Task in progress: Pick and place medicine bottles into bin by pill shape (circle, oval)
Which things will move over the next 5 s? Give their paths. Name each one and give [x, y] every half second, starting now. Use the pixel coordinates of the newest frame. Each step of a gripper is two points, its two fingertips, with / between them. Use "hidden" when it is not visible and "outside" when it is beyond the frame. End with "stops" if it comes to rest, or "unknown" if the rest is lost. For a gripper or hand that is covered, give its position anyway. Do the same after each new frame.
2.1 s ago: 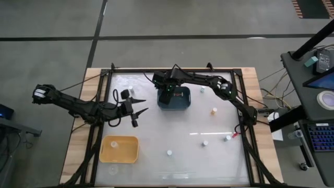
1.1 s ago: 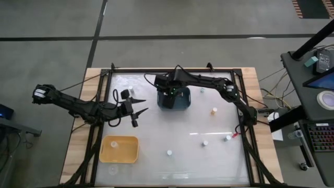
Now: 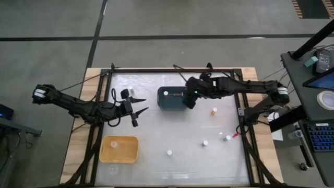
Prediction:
robot's right gripper: [187, 92]/[190, 88] [198, 87]/[202, 85] [203, 85]/[209, 82] [201, 84]/[207, 82] [201, 85]/[206, 83] [201, 85]/[206, 83] [201, 84]/[207, 83] [200, 86]/[205, 85] [199, 87]/[203, 86] [200, 87]/[202, 86] [197, 89]/[199, 88]

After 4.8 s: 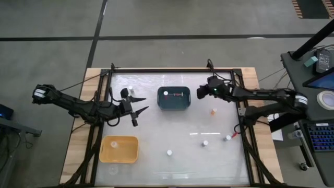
white-capped bottle with green pills: hidden hidden [186, 107] [183, 110] [183, 111] [183, 112] [183, 112] [183, 113] [183, 113] [183, 113] [174, 123]
robot's left gripper: [146, 99]/[148, 106] [150, 100]/[153, 107] [162, 108]/[164, 115] [174, 110]/[176, 116] [179, 113]/[181, 119] [182, 112]/[184, 118] [183, 113]/[184, 117] [183, 114]/[183, 117] [182, 114]/[183, 117] [182, 115]/[183, 117] [179, 122]/[179, 125]
robot's right gripper: [199, 86]/[202, 85] [192, 97]/[194, 95] [183, 107]/[183, 104] [180, 110]/[180, 108] [180, 111]/[180, 108] [180, 112]/[180, 109] [180, 112]/[180, 109] [180, 113]/[180, 108] [186, 109]/[186, 104] [182, 110]/[182, 110] [188, 108]/[188, 108]

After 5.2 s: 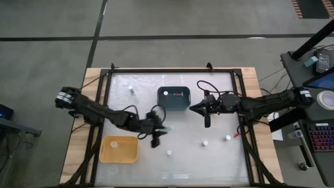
white-capped bottle with green pills: [168, 129] hidden hidden hidden hidden hidden hidden [126, 145] stops
robot's left gripper: [167, 129]/[167, 132] [123, 147]/[124, 150] [121, 146]/[122, 149] [124, 146]/[124, 149] [124, 145]/[125, 152] [136, 139]/[136, 145] [156, 130]/[156, 133] [161, 113]/[161, 115] [158, 100]/[159, 101] stops
robot's right gripper: [189, 108]/[189, 108] [188, 110]/[188, 110] [186, 110]/[186, 110] [186, 110]/[186, 110] [186, 110]/[186, 110] [186, 113]/[186, 112] [188, 114]/[188, 114] [205, 117]/[205, 116] [215, 112]/[215, 112] [213, 110]/[218, 107] [211, 112]/[216, 108]

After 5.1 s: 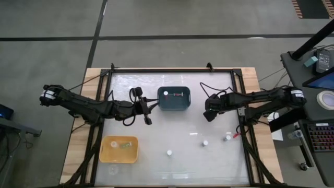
robot's left gripper: [158, 99]/[159, 101] [158, 99]/[159, 101] [158, 104]/[158, 106] [147, 101]/[147, 103] stops
robot's right gripper: [210, 112]/[215, 108] [211, 111]/[214, 109] [210, 110]/[212, 108] [200, 103]/[203, 101] [183, 99]/[185, 96] [176, 96]/[178, 93] [172, 99]/[174, 96] [171, 100]/[173, 97] [171, 100]/[173, 95] [171, 102]/[173, 97] [180, 115]/[182, 110]

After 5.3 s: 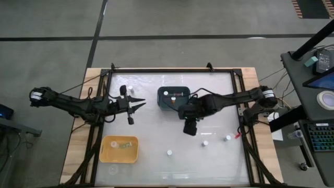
robot's left gripper: [145, 100]/[146, 102] [150, 101]/[150, 103] [163, 119]/[163, 121] [169, 131]/[169, 133] [168, 146]/[168, 148] [169, 150]/[169, 152] [168, 149]/[168, 155] [169, 149]/[170, 158] [170, 148]/[171, 157] [170, 151]/[170, 154] [172, 140]/[173, 144]
robot's right gripper: [187, 122]/[188, 116] [190, 130]/[191, 124] [191, 127]/[190, 121] [199, 119]/[198, 112] [204, 117]/[204, 110] stops

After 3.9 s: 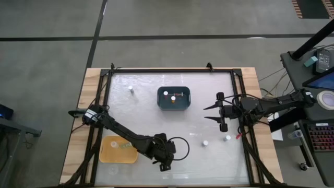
robot's left gripper: [170, 148]/[171, 157] [170, 150]/[170, 155] [171, 146]/[172, 150] [175, 116]/[177, 119] [171, 99]/[173, 102] [166, 96]/[169, 99] [166, 97]/[169, 99] [165, 97]/[167, 100] [165, 97]/[167, 99] stops

